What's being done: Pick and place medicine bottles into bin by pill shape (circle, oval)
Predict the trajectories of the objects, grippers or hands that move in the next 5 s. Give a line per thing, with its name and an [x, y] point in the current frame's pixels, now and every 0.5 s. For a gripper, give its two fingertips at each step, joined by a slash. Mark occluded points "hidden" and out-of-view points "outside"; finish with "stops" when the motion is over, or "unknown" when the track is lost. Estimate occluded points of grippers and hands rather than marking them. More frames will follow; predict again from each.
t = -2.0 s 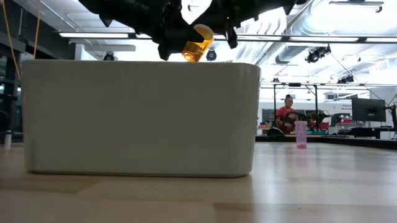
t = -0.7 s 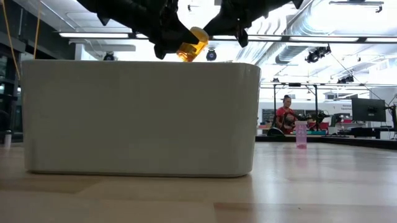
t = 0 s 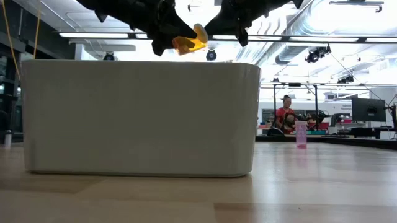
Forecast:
amber medicine bottle with white cap: [190, 41] [190, 40] [189, 43] [168, 53] hidden hidden hidden hidden hidden hidden hidden
robot's left gripper: [195, 35]/[196, 26] [195, 35]/[197, 26] [192, 40]/[194, 31] [173, 52]/[174, 40] [142, 87]/[144, 79] [145, 94]/[148, 87] [148, 89]/[150, 81] [148, 89]/[150, 82] [140, 107]/[140, 104] [134, 124]/[133, 123] [135, 121]/[134, 121]
robot's right gripper: [201, 33]/[201, 33] [200, 31]/[200, 31] [199, 27]/[199, 27] [198, 24]/[198, 24] [193, 33]/[193, 33] [168, 85]/[168, 85] [162, 93]/[162, 93] [155, 85]/[155, 85] [168, 87]/[168, 87] [168, 86]/[168, 86] [166, 85]/[166, 85]

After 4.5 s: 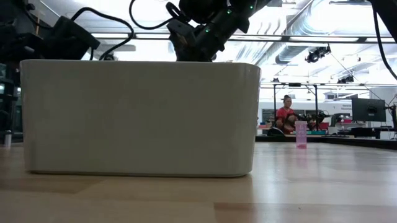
robot's left gripper: [134, 124]/[133, 123] [135, 121]/[134, 121] [136, 120]/[134, 117] [133, 102]/[129, 95] [138, 81]/[134, 77] [136, 87]/[136, 87] [138, 102]/[138, 102] [138, 102]/[138, 102] [139, 97]/[139, 97] [137, 103]/[137, 103] [137, 98]/[137, 98]
robot's right gripper: [168, 86]/[168, 86] [166, 85]/[166, 85] [166, 84]/[166, 84] [165, 83]/[165, 83] [177, 61]/[177, 61] [215, 41]/[215, 41] [239, 34]/[239, 34] stops

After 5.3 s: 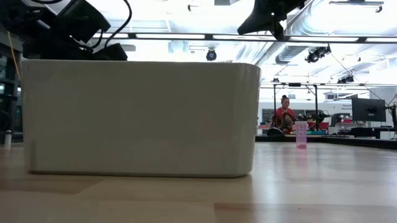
robot's left gripper: [134, 105]/[134, 105] [136, 99]/[136, 99] [128, 102]/[128, 102] [129, 101]/[129, 101] [136, 100]/[136, 100] [142, 109]/[142, 109] [146, 94]/[146, 94] [134, 98]/[134, 98] [133, 102]/[133, 102] [133, 102]/[133, 102] [139, 105]/[139, 105]
robot's right gripper: [238, 33]/[238, 33] [238, 33]/[238, 33] [238, 33]/[238, 33] [238, 33]/[238, 33] [238, 33]/[238, 33] [238, 33]/[238, 33] [209, 40]/[209, 40] [168, 85]/[168, 85] [145, 110]/[145, 110] [146, 108]/[146, 108] [150, 113]/[150, 113]

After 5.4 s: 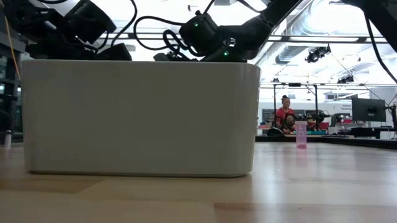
robot's left gripper: [138, 106]/[138, 106] [140, 99]/[140, 99] [145, 81]/[145, 80] [154, 91]/[155, 85] [159, 112]/[157, 112] [161, 112]/[158, 112] [161, 106]/[159, 106] [199, 51]/[200, 48] [213, 100]/[217, 100] [214, 106]/[220, 107] [212, 90]/[219, 87]
robot's right gripper: [153, 128]/[153, 128] [159, 104]/[159, 104] [167, 68]/[167, 68] [205, 51]/[207, 55] [223, 59]/[227, 64] [224, 58]/[228, 64] [228, 50]/[231, 56] [248, 16]/[252, 23] stops

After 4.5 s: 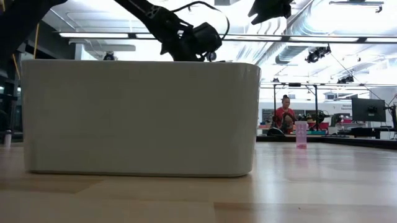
robot's left gripper: [214, 106]/[220, 107] [212, 90]/[219, 87] outside outside stops
robot's right gripper: [247, 17]/[251, 24] [247, 17]/[251, 24] [252, 18]/[254, 26] [252, 16]/[255, 26] [257, 1]/[259, 19] outside outside outside outside outside outside

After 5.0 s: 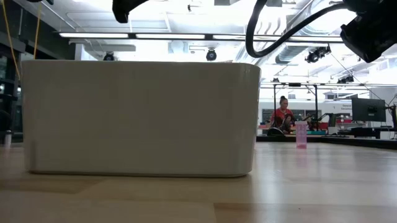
robot's left gripper: outside outside outside outside outside outside outside outside outside [98, 29]/outside outside
robot's right gripper: outside outside outside/[276, 21] [242, 75]/[247, 80] [240, 111]/[244, 112] [236, 116]/[243, 117] [233, 107]/[239, 110] [235, 39]/[239, 55] outside/[237, 20] outside/[235, 18] [241, 6]/[238, 26]

